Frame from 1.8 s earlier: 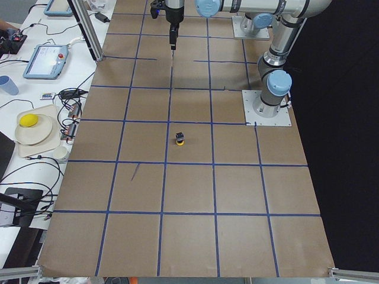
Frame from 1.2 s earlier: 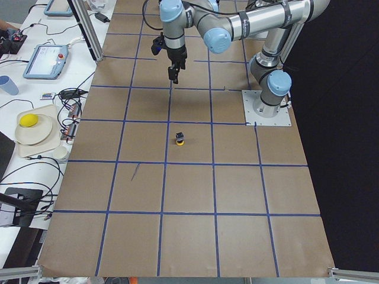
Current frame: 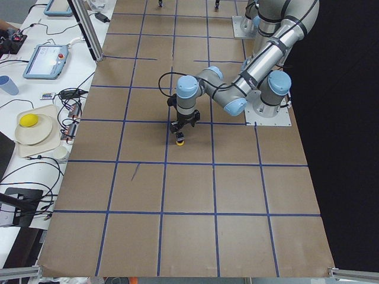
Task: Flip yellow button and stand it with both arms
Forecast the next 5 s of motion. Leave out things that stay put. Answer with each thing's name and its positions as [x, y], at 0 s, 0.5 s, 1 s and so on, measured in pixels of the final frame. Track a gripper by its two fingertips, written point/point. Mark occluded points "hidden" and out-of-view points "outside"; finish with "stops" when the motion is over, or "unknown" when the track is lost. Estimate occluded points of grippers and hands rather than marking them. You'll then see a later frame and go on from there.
black two-finger gripper: [178, 136]/[188, 130] [177, 139]/[185, 134] [176, 140]/[183, 136] [176, 139]/[181, 137] [177, 122]/[180, 120] [178, 88]/[180, 86] [183, 44]/[184, 41] [188, 18]/[188, 15] [191, 9]/[191, 6] stops

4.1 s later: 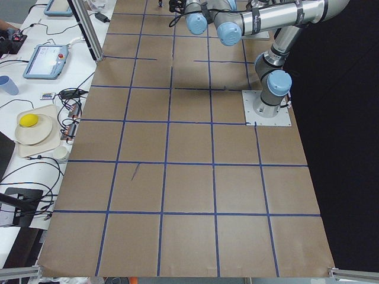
black two-finger gripper: [191, 8]/[191, 5] [192, 8]/[192, 5] [192, 7]/[192, 4] [192, 7]/[192, 3] [192, 7]/[192, 3] [192, 7]/[192, 2] [190, 12]/[190, 7] [185, 22]/[185, 18] [179, 33]/[180, 29] [176, 41]/[176, 36] [173, 45]/[173, 41]

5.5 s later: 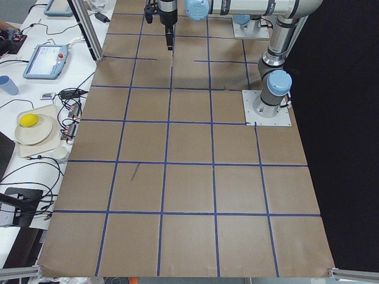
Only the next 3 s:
black two-finger gripper: [170, 50]/[170, 46] [170, 48]/[170, 44] [169, 46]/[169, 42] [169, 44]/[169, 40] stops

